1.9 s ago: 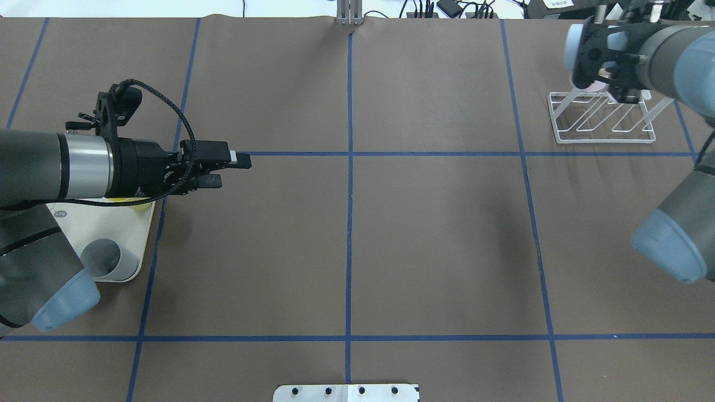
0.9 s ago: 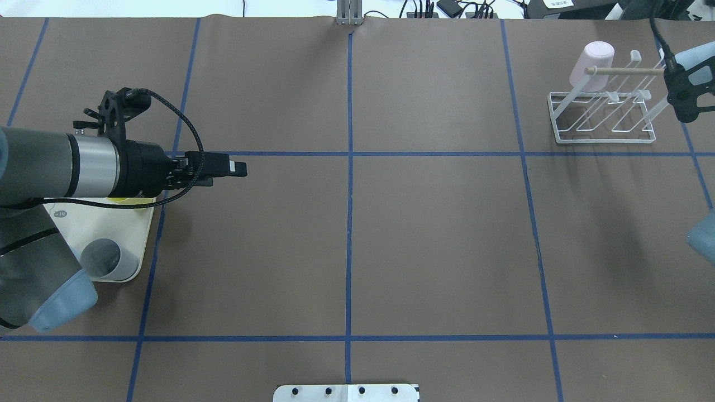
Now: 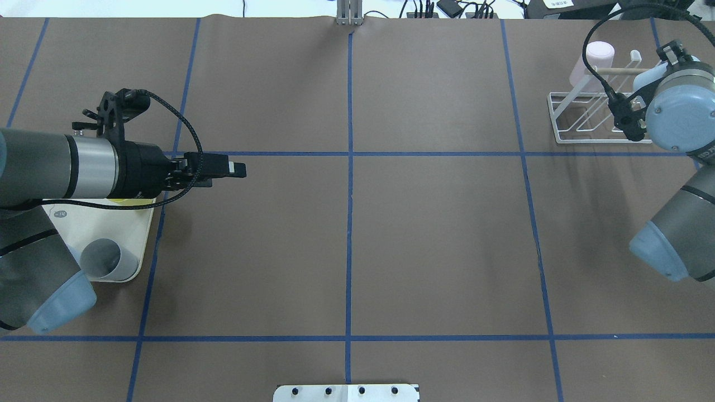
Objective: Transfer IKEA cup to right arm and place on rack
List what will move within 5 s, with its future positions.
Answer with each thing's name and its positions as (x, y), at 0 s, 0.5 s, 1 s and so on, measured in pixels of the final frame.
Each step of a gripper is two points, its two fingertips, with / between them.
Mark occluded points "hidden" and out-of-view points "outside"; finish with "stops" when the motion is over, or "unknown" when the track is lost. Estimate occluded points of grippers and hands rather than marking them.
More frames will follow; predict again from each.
light blue cup: (656, 84) (650, 89) (643, 93) (639, 102) (635, 108) hidden (633, 109) stops
robot's left gripper: (212, 179)/(243, 171) (212, 180)/(243, 171) (212, 180)/(243, 171) (212, 180)/(243, 171) (207, 178)/(237, 170) (135, 159)/(168, 162) (50, 150)/(88, 166) (11, 177)/(47, 197) outside/(28, 214) (6, 212)/(40, 230) (19, 227)/(51, 246)
robot's right gripper: (697, 84)/(679, 55) (686, 87)/(668, 60) (684, 91)/(665, 64) (684, 97)/(660, 59) (663, 87)/(645, 45) (600, 113)/(611, 66) (514, 131)/(548, 95) (457, 144)/(496, 118) (448, 153)/(486, 127) (446, 157)/(484, 131) (443, 164)/(481, 137)

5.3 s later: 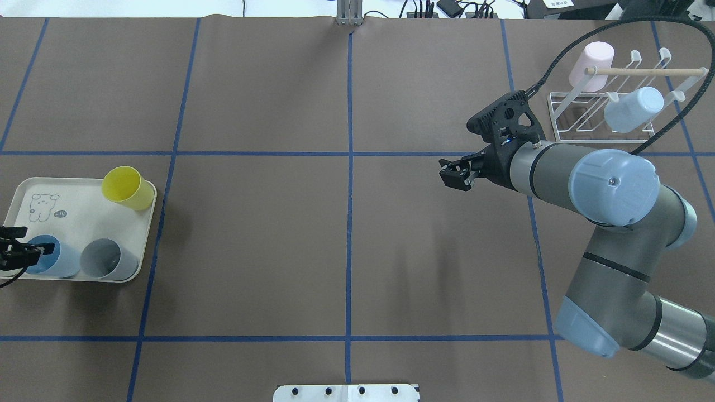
light blue cup: (49, 256) (53, 254) (49, 239) (29, 183) (92, 139) (218, 132) (307, 141) (343, 145) (346, 143) (351, 152) (355, 164)
robot's left gripper: (23, 231)/(52, 248) (43, 238)/(49, 242) (41, 235)/(42, 236) (4, 178)/(5, 179) (57, 131)/(58, 131) (186, 127)/(187, 126) (297, 159)/(297, 158) (318, 154)/(319, 153) (321, 152)/(322, 151) (326, 162)/(327, 161) (331, 171)/(332, 170)
robot's right gripper: (443, 164)/(480, 138) (443, 164)/(480, 138) (443, 164)/(480, 138) (437, 161)/(475, 134) (416, 154)/(453, 127) (395, 169)/(426, 133) (372, 184)/(400, 142) (364, 196)/(391, 150) (359, 203)/(386, 155) stops

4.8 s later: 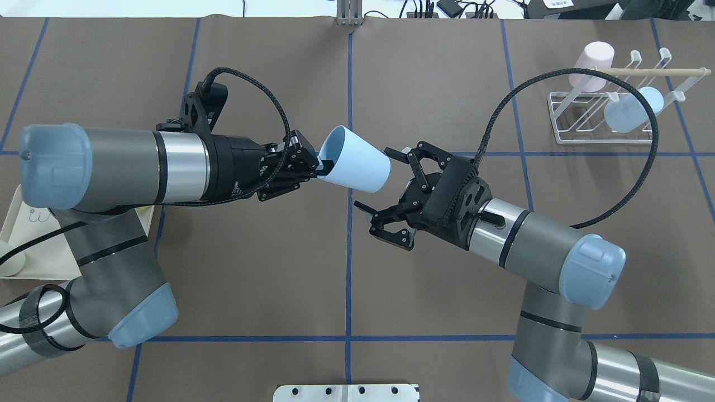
light blue cup: (354, 160) (357, 169) (358, 174) (359, 174) (361, 171) (390, 139) (450, 89) (531, 42) (605, 20) (647, 20) (651, 31)
robot's left gripper: (329, 167)/(330, 166) (333, 176)/(334, 176) (335, 182)/(336, 182) (335, 182)/(336, 181) (328, 179)/(339, 171) (286, 173)/(317, 152) (262, 174)/(293, 161) stops
robot's right gripper: (357, 202)/(384, 154) (355, 204)/(383, 155) (354, 206)/(381, 158) (353, 200)/(373, 164) (355, 196)/(376, 161) (380, 167)/(401, 134) (446, 114)/(464, 81) (544, 62)/(554, 24) (631, 26)/outside (683, 19)/outside (684, 30)/(668, 1)

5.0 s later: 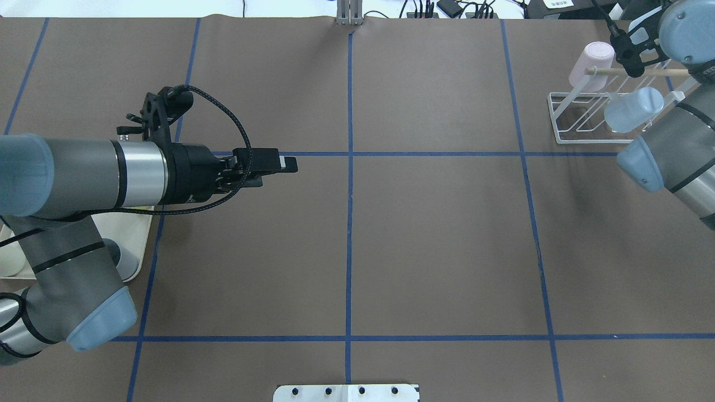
light blue cup: (651, 30) (642, 40) (638, 46) (634, 52) (631, 58) (628, 64) stops
robot's left gripper: (261, 178)/(293, 165) (261, 178)/(293, 165) (261, 178)/(293, 165) (262, 178)/(293, 165) (262, 178)/(293, 165) (262, 177)/(293, 163) (260, 176)/(291, 163) (178, 174)/(210, 176) (92, 153)/(125, 168) (85, 147)/(121, 160) (84, 144)/(118, 155)
robot's right gripper: (685, 29)/(669, 1) (675, 39)/(658, 12) (671, 45)/(654, 19) (664, 53)/(647, 27) (660, 53)/(643, 29) (657, 52)/(634, 18) (638, 37)/outside (601, 49)/outside (533, 96)/(564, 54) (447, 136)/(487, 108) (429, 149)/(469, 122)

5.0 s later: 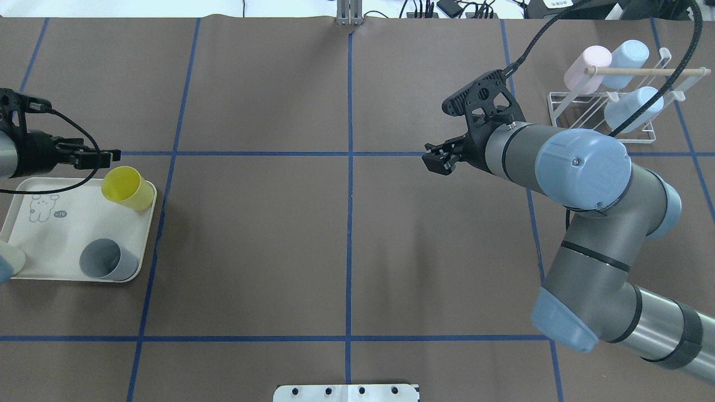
yellow cup: (128, 188) (128, 188) (129, 188) (131, 189) (119, 178) (114, 157) (191, 130) (293, 135) (324, 152) (341, 165) (347, 169)
robot's left gripper: (84, 144)/(119, 155) (89, 152)/(122, 164) (91, 167)/(123, 179) (110, 175)/(118, 177) (102, 167)/(103, 168) (99, 139)/(100, 139) (159, 118)/(160, 118) (264, 134)/(265, 133) (301, 151)/(301, 150) (313, 167)/(313, 167) (319, 168)/(320, 167)
robot's right gripper: (430, 149)/(469, 122) (428, 149)/(468, 122) (425, 148)/(465, 121) (425, 149)/(465, 122) (425, 150)/(464, 123) (410, 153)/(448, 126) (386, 173)/(420, 144) (369, 193)/(398, 155) (354, 213)/(382, 170) (350, 215)/(378, 171) (350, 216)/(378, 172)

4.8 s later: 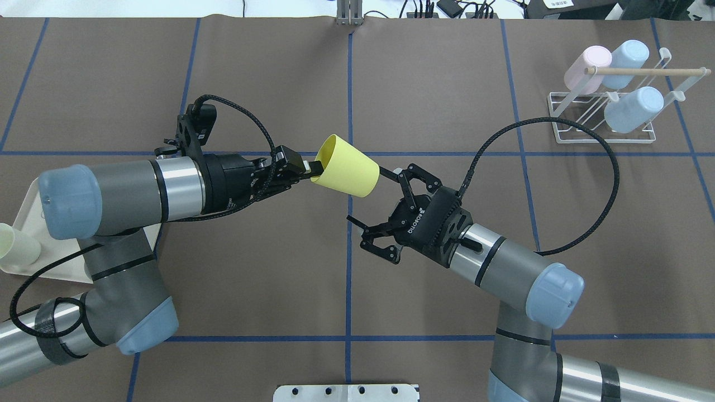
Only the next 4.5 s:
yellow cup: (345, 166) (349, 174) (352, 182) (352, 185) (353, 187) (353, 185) (357, 177) (368, 163) (391, 139) (454, 87)
robot's left gripper: (318, 168)/(319, 167) (322, 173)/(323, 172) (326, 182)/(327, 181) (327, 187)/(328, 186) (328, 188)/(328, 188) (327, 188)/(328, 187) (314, 187)/(332, 176) (289, 175)/(315, 161) (246, 162)/(272, 153) (241, 162)/(266, 153)
robot's right gripper: (350, 216)/(378, 172) (350, 217)/(377, 172) (350, 215)/(377, 171) (349, 216)/(377, 171) (348, 214)/(375, 172) (348, 208)/(369, 174) (352, 207)/(373, 174) (362, 185)/(384, 154) (382, 166)/(405, 137) (450, 115)/(473, 83)

